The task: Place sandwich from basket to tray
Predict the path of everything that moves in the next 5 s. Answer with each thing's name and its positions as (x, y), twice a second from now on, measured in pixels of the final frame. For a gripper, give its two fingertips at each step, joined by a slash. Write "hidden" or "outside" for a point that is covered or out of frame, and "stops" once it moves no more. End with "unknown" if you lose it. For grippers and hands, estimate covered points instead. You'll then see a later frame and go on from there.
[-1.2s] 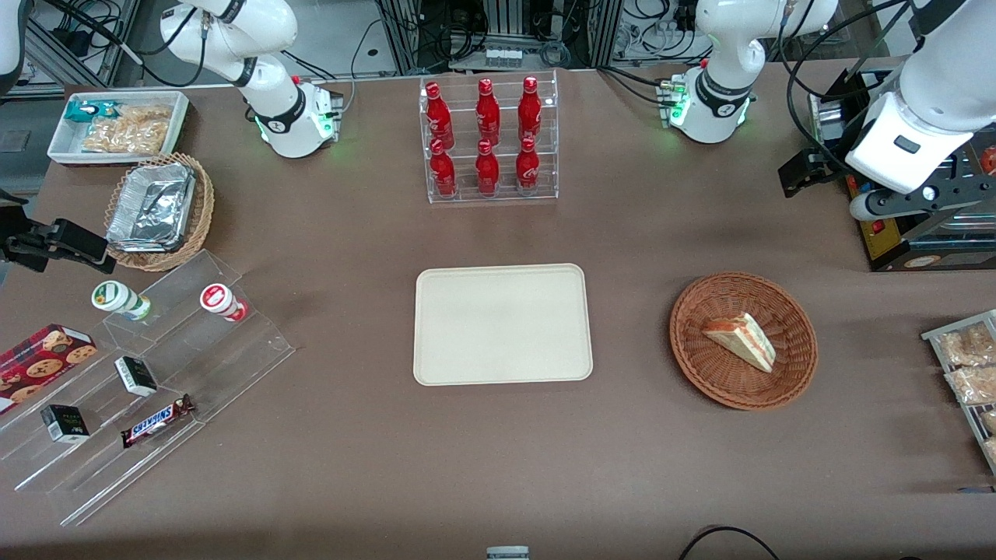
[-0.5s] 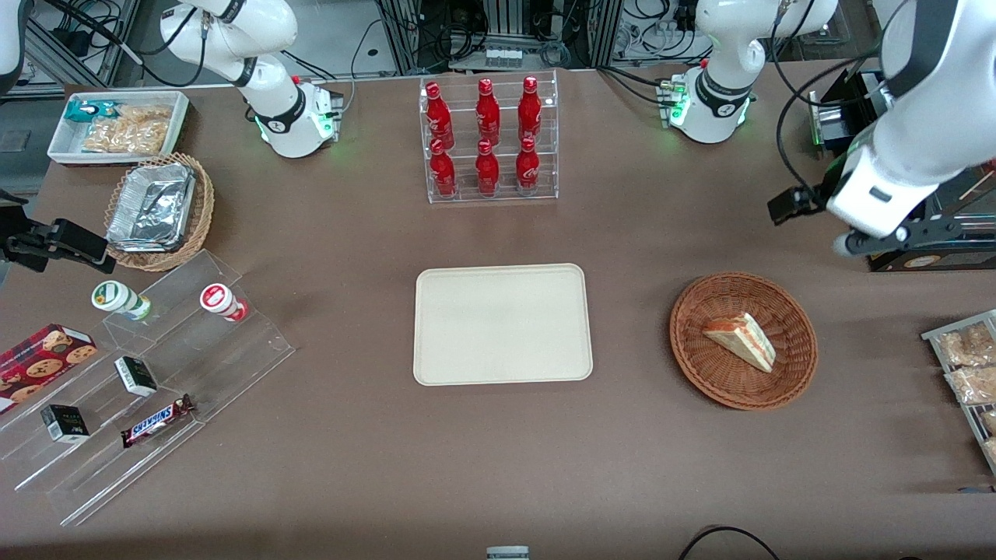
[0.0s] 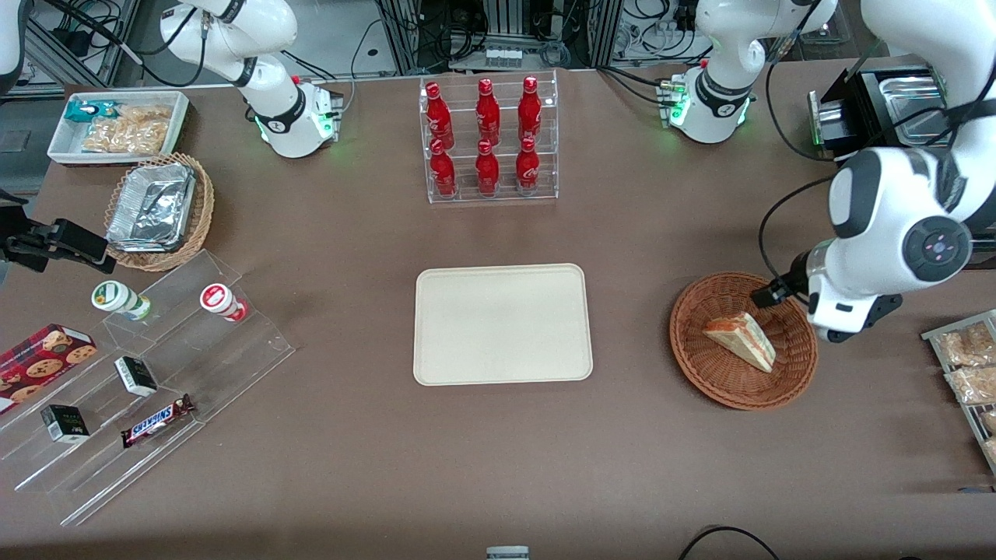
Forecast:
triangular sandwich: (742, 339) (742, 339) (742, 339) (742, 339) (739, 342) (702, 343) (645, 338) (557, 323) (512, 317) stops
gripper: (758, 294)/(798, 268) (753, 330)/(771, 290) (746, 343)/(761, 304) (740, 351)/(755, 312) (735, 348)/(743, 325) (711, 345)/(715, 339) (630, 319)/(635, 315) (533, 294)/(539, 292) (502, 299)/(516, 295) (495, 319)/(536, 310) (528, 341)/(571, 319)

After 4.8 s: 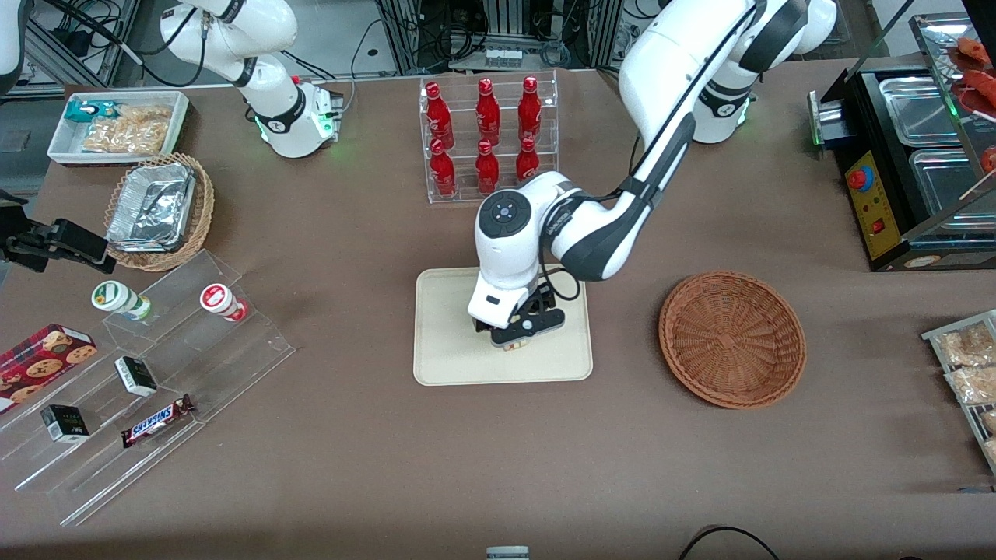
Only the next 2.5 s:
gripper: (495, 332)/(537, 318) (587, 351)/(630, 323) (712, 322)/(766, 306) (776, 238)/(837, 232) (776, 196)/(840, 194) (785, 200)/(850, 197)

